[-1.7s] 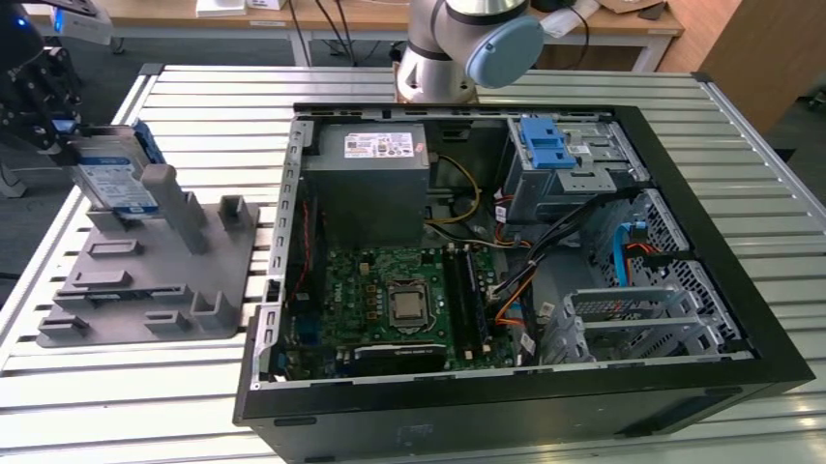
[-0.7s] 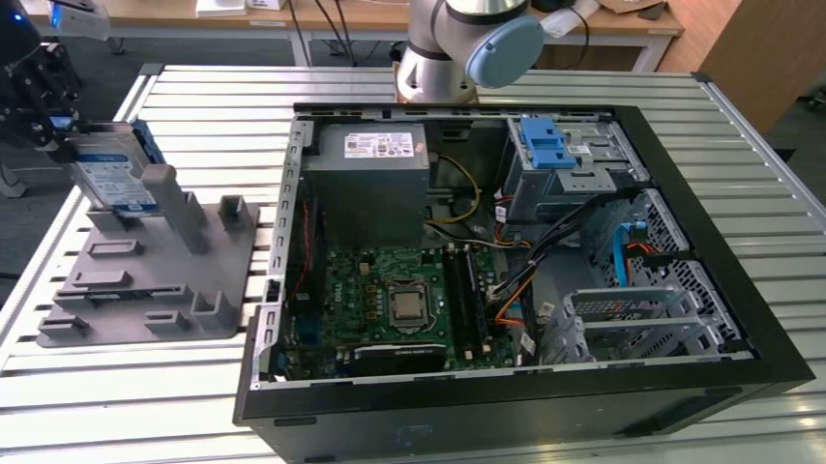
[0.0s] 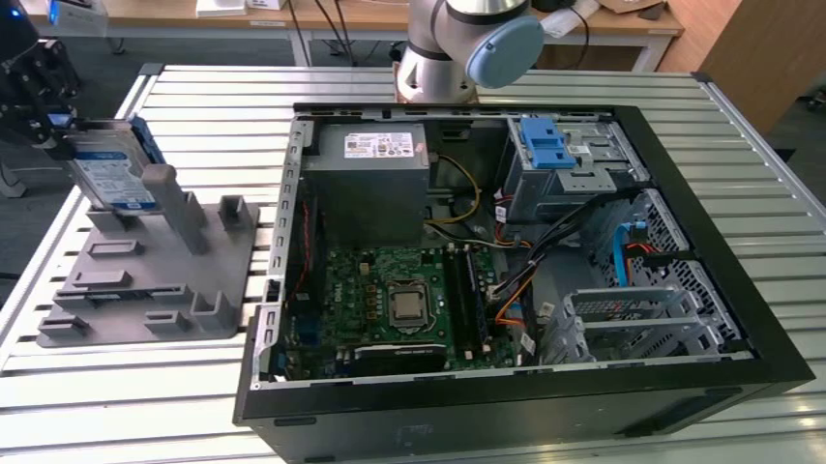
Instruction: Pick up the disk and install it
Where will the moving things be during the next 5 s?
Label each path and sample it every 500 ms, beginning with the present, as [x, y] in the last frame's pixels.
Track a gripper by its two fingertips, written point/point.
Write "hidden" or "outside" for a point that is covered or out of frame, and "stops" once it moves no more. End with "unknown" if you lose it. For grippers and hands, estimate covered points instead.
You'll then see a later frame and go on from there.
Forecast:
gripper: [77, 144]/[67, 160] [76, 143]/[66, 159] [75, 142]/[65, 158] [75, 141]/[64, 157] [74, 140]/[63, 156] [74, 139]/[63, 155] [73, 139]/[62, 155] [72, 138]/[61, 154] [71, 136]/[60, 152] stops

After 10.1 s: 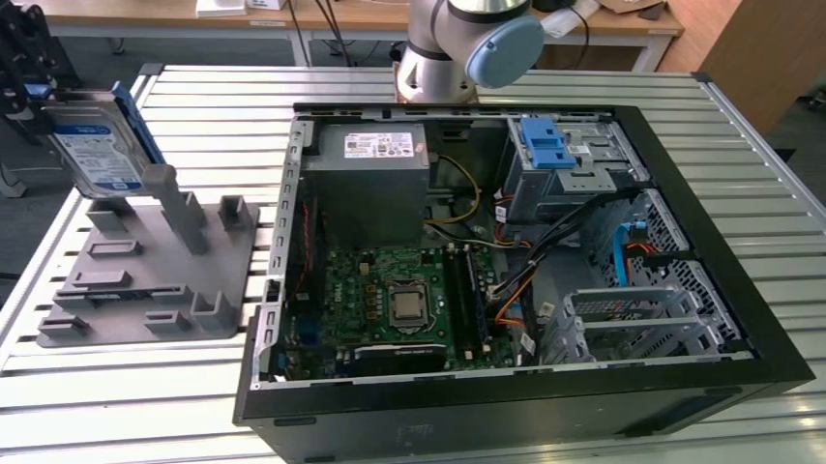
hard disk in blue caddy: [105, 146] [104, 145] [103, 143] [102, 142] [100, 139] [99, 137] [98, 136] [97, 134] [96, 131] stops
gripper: [58, 118]/[46, 134] [57, 117]/[45, 133] [56, 115]/[44, 132] [55, 113]/[43, 130] [53, 111]/[41, 128] [52, 109]/[40, 126] [50, 107]/[38, 123] [49, 105]/[36, 121] [47, 103]/[34, 119] stops

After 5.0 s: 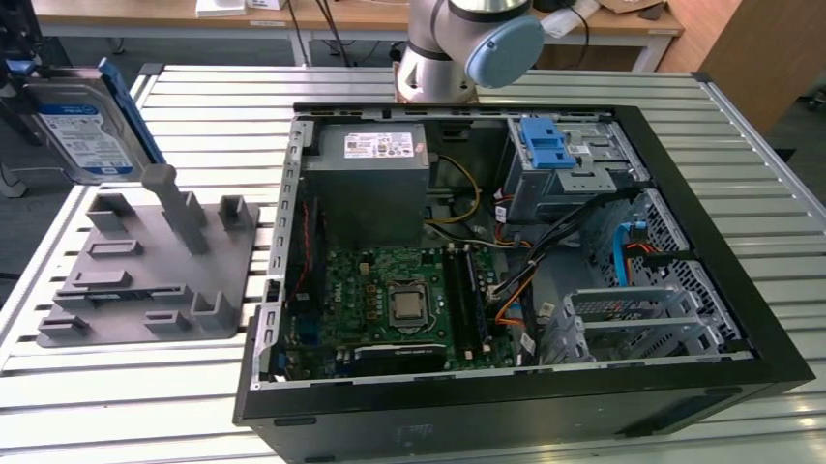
hard disk in blue caddy: [93, 128] [92, 126] [92, 125] [91, 123] [88, 118] [81, 107] [74, 96] [66, 83] [58, 68] [51, 56] [48, 50]
gripper: [44, 98]/[31, 114] [43, 97]/[30, 113] [42, 96]/[29, 112] [41, 94]/[28, 110] [38, 91]/[25, 107] [32, 82]/[18, 98] [20, 65]/[5, 81] [7, 47]/outside outside outside outside

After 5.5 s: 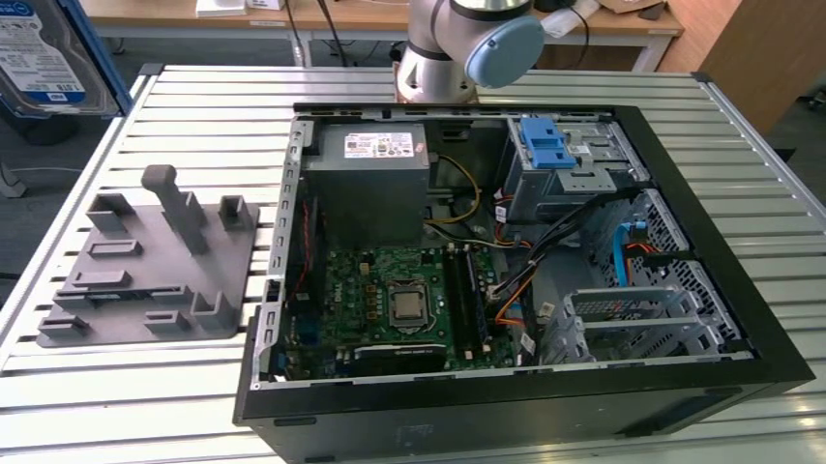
hard disk in blue caddy: [45, 46] [54, 46] [62, 45] [71, 44] [87, 44] [102, 44] [116, 44] [131, 44] [145, 44] [157, 44] [168, 44]
gripper: outside outside outside outside outside/[13, 14] outside/[32, 14] outside/[49, 14] outside/[66, 14] [95, 0]/[82, 15] [109, 0]/[96, 15] [120, 0]/[108, 15]

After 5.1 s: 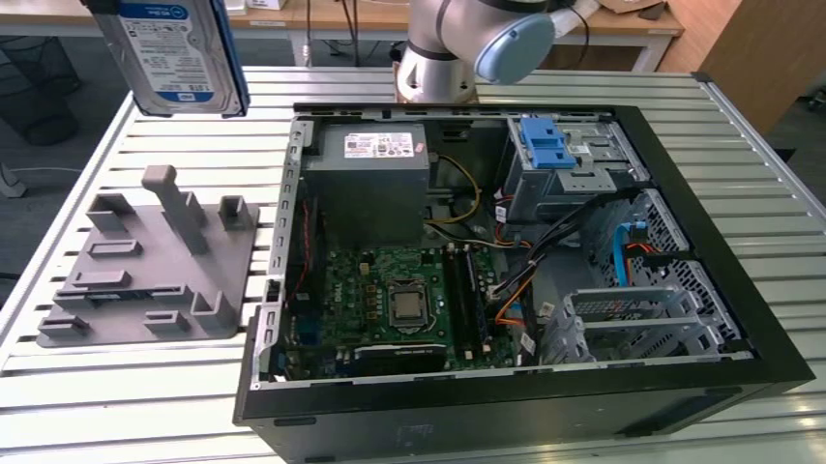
hard disk in blue caddy: [170, 44] [179, 44] [188, 44] [195, 44] [203, 44] [211, 44] [221, 44] [231, 44] [242, 44] [250, 44] [254, 44]
gripper: [122, 0]/[110, 15] [132, 1]/[121, 15] [141, 1]/[131, 15] [150, 1]/[139, 15] [158, 1]/[148, 15] [166, 1]/[156, 16] [174, 1]/[165, 16] [188, 2]/[179, 16] [201, 2]/[193, 16] [212, 2]/[204, 16] [212, 2]/[205, 16]

